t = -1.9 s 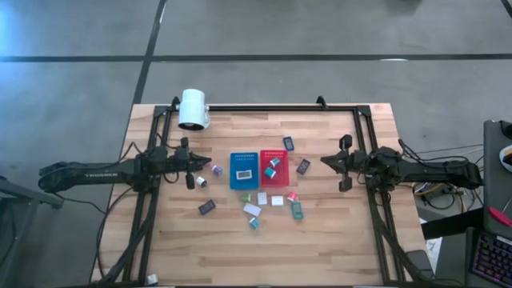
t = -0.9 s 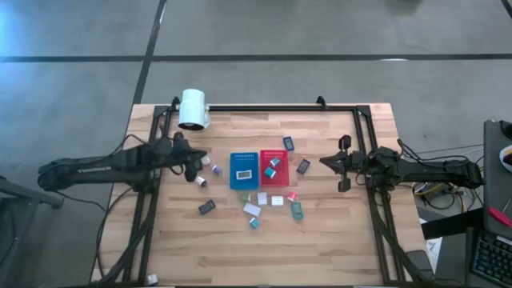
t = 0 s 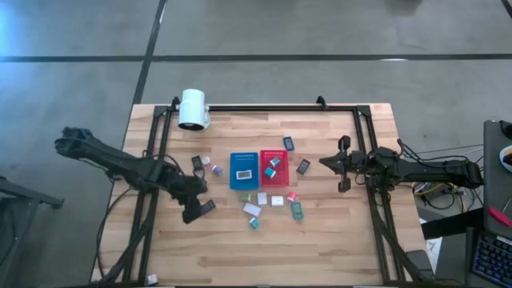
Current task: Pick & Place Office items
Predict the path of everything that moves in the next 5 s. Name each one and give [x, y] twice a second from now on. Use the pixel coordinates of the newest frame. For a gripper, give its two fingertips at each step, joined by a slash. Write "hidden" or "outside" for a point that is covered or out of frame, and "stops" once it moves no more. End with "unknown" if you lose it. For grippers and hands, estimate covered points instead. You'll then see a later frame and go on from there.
purple ink pad: [207, 207] hidden hidden hidden hidden [223, 175] [211, 162] [204, 155] [217, 151] [238, 157] [244, 163]
robot's left gripper: [201, 208]/[202, 211] [202, 198]/[206, 212] [202, 196]/[208, 210] [202, 196]/[207, 210] [206, 202]/[206, 204] [219, 182]/[219, 185] [211, 159]/[212, 161] [206, 159]/[206, 162] [211, 146]/[212, 148] [241, 156]/[241, 159] [244, 163]/[245, 166]

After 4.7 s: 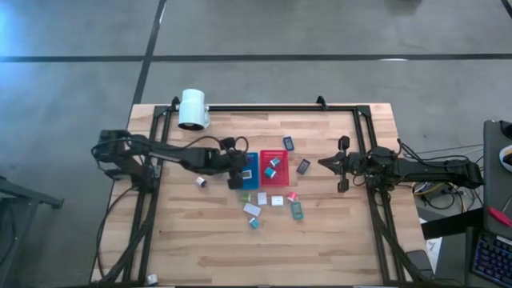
robot's left gripper: [244, 159]/[244, 162] [244, 164]/[245, 169] [241, 149]/[242, 158] [205, 143]/[206, 144] [203, 154]/[203, 154] [205, 159]/[205, 159] stops

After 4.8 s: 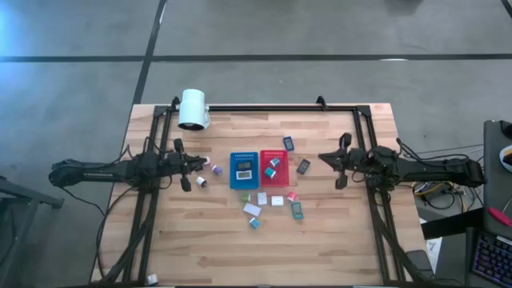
pink round stamp: [292, 197] [292, 197] [292, 197] [292, 197] hidden hidden hidden [290, 188] [302, 179] [314, 171] [326, 162]
robot's right gripper: [318, 156]/[318, 156] [317, 153]/[317, 153] [309, 160]/[309, 160] [297, 189]/[299, 183] [289, 201]/[293, 190] [290, 201]/[295, 191] [292, 201]/[295, 193] [287, 193]/[289, 185] [298, 170]/[299, 159] [318, 167]/[318, 157] [320, 167]/[320, 157]

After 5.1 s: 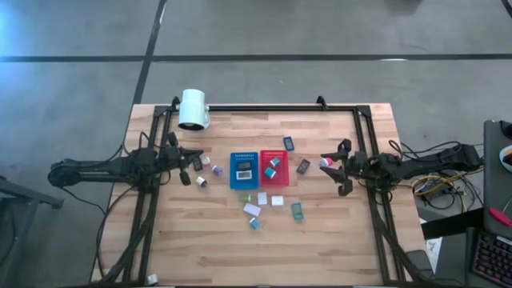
pink round stamp: [326, 162] [307, 158] [284, 168] hidden hidden hidden hidden [277, 172] stops
robot's right gripper: [320, 166]/[320, 156] [301, 163]/[303, 154] [283, 173]/[284, 163] [279, 175]/[279, 166] [277, 178]/[276, 167] [274, 173]/[275, 160] [303, 159]/[303, 150] [320, 162]/[320, 162] [318, 161]/[318, 161] stops

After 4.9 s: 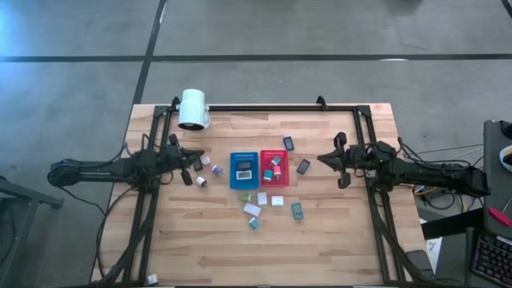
robot's left gripper: [204, 151]/[204, 152] [202, 152]/[202, 152] [195, 147]/[195, 147] [198, 150]/[198, 150] [210, 148]/[212, 152] [210, 137]/[210, 137] [195, 153]/[197, 162] [196, 154]/[201, 170] [199, 150]/[200, 167] [198, 153]/[202, 169] [196, 156]/[199, 172]

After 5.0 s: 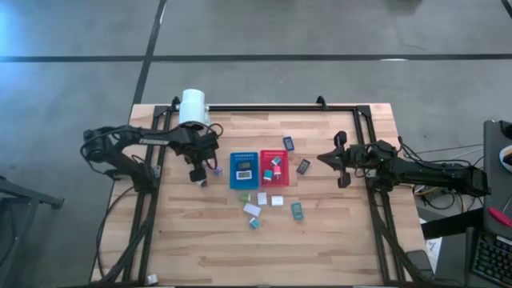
black ink pad: hidden hidden hidden [206, 145] [208, 157] [209, 162] [209, 162] [211, 149] [217, 143] [228, 146] [239, 150]
robot's left gripper: [196, 156]/[199, 172] [197, 159]/[199, 171] [194, 152]/[197, 164] [208, 138]/[210, 153] [210, 149]/[210, 166] [211, 156]/[211, 171] [211, 156]/[211, 171] [211, 143]/[211, 159] [221, 132]/[223, 148] [227, 128]/[229, 144] [240, 141]/[240, 156]

